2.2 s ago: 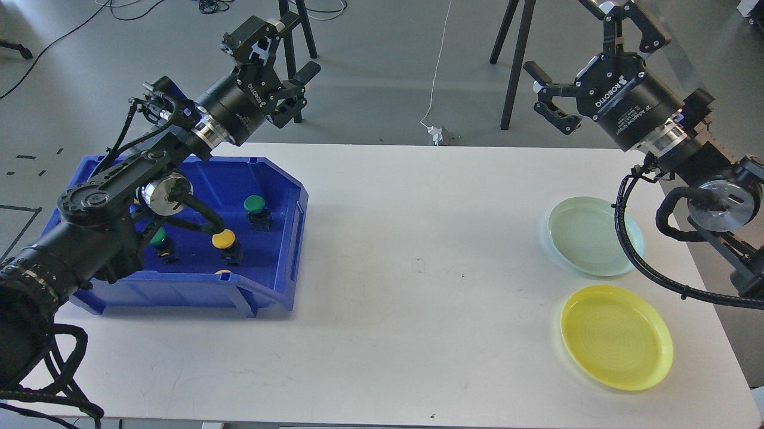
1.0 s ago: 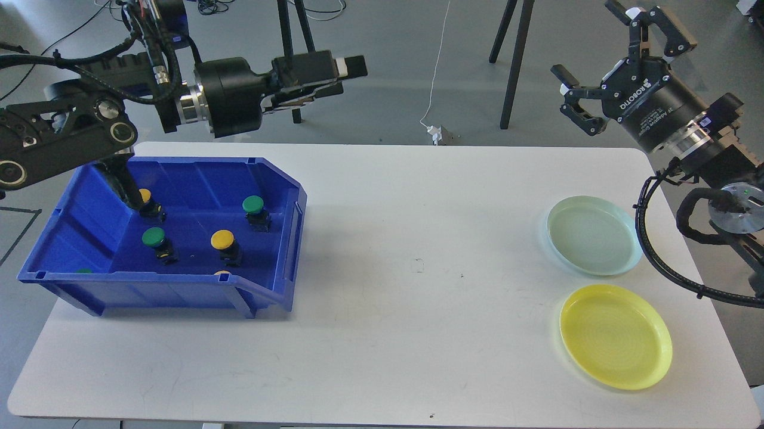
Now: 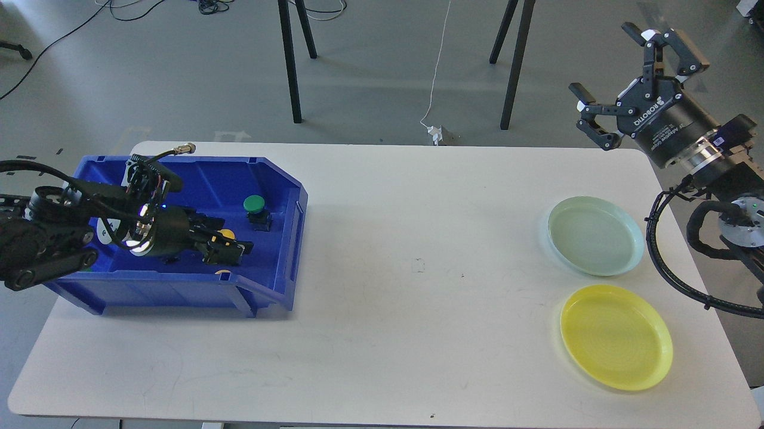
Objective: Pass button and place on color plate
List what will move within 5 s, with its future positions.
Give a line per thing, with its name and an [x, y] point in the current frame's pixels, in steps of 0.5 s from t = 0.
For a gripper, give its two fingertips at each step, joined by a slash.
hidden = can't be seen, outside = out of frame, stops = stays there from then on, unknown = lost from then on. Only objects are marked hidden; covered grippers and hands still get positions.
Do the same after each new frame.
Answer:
yellow push button: [227, 247] [227, 247] [227, 247] [230, 235] [236, 175] [330, 146] [431, 128] stops
robot's left gripper: [243, 250]/[215, 229] [239, 244]/[210, 224] [233, 246]/[216, 234] [225, 243]/[223, 243] [228, 174]/[226, 173] [365, 101]/[364, 102] [419, 122]/[418, 124] stops
robot's right gripper: [622, 26]/[574, 81] [622, 35]/[573, 89] [621, 40]/[574, 93] [621, 47]/[574, 99] [651, 31]/[599, 83] [612, 82]/[571, 137] [557, 102]/[522, 160] [503, 100]/[477, 158] [470, 93]/[441, 146] [467, 100]/[444, 143] [454, 106]/[440, 131]

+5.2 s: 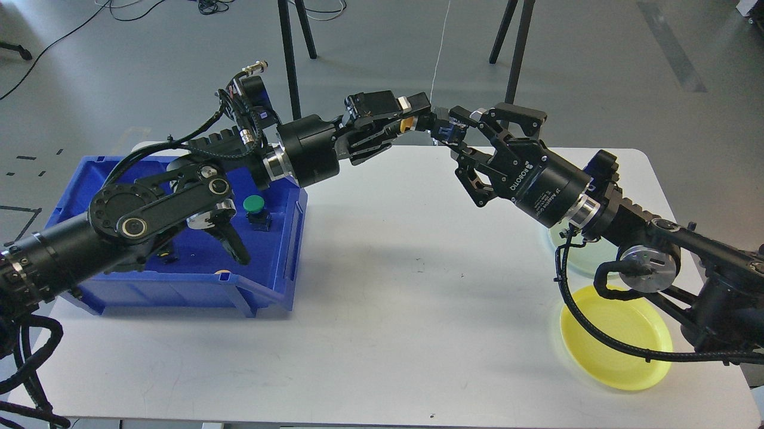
yellow push button: [434, 125] [435, 123] [522, 152] [628, 274] [624, 321] [626, 330] stops
robot's left gripper: [421, 122]/[420, 125] [422, 109]/[413, 135] [419, 93]/[411, 126] [414, 91]/[408, 126] [417, 93]/[411, 127] [291, 43]/[293, 81] [203, 179]/[173, 174] [168, 243]/[133, 233] [176, 241]/[140, 232] stops
robot's right gripper: [447, 114]/[441, 125] [445, 116]/[442, 120] [525, 139]/[524, 142] [646, 284]/[644, 287] [655, 324]/[629, 350] [684, 287]/[635, 322] [738, 104]/[667, 148] [733, 61]/[657, 110] [726, 79]/[652, 126] [720, 95]/[648, 141] [719, 101]/[648, 146]

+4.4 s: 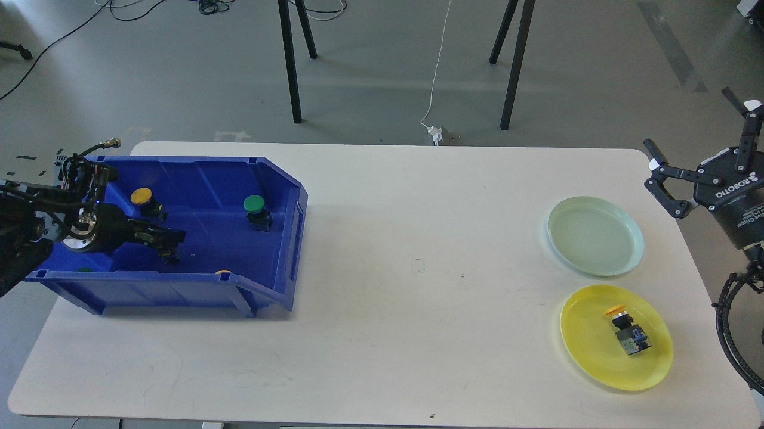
green push button: [165, 245] [165, 245] [167, 242] [203, 198] [344, 148] [413, 136] [416, 139] [415, 141] [414, 142] [457, 132] [572, 178]
robot's left gripper: [176, 240]/[141, 231] [173, 240]/[145, 233] [161, 242]/[156, 241] [184, 196]/[179, 195] [354, 122]/[352, 126] [394, 135]/[393, 140] [396, 136]/[394, 141] [395, 137]/[393, 142] [395, 139]/[391, 149] [391, 129]/[385, 157] [390, 128]/[385, 157]
robot's right gripper: [721, 93]/[649, 139] [719, 101]/[648, 146] [717, 109]/[648, 153] [721, 106]/[650, 151] [719, 111]/[655, 160] [530, 131]/[498, 185] [440, 110]/[418, 168] [421, 126]/[414, 147] [420, 133]/[418, 137] [427, 137]/[427, 139] [609, 163]/[607, 164]

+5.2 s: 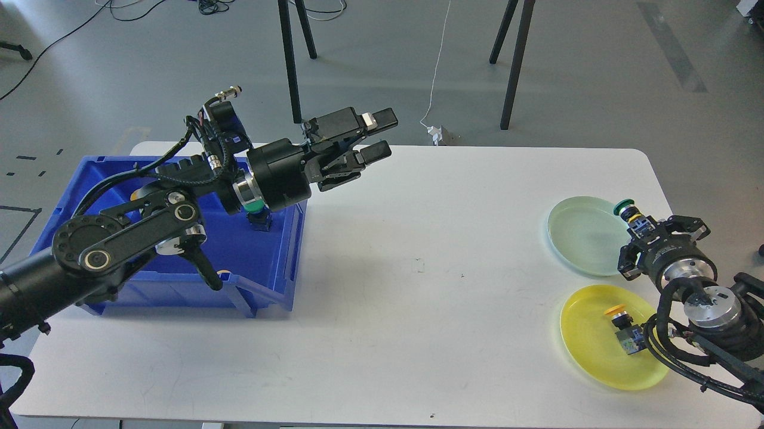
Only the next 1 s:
green push button: [636, 220] [613, 235] [621, 241]
robot's left gripper: [390, 128]/[384, 157] [389, 128]/[384, 157] [311, 48]/[330, 93]
robot's right gripper: [639, 213]/[638, 213] [635, 219]/[594, 250] [619, 109]/[579, 155]

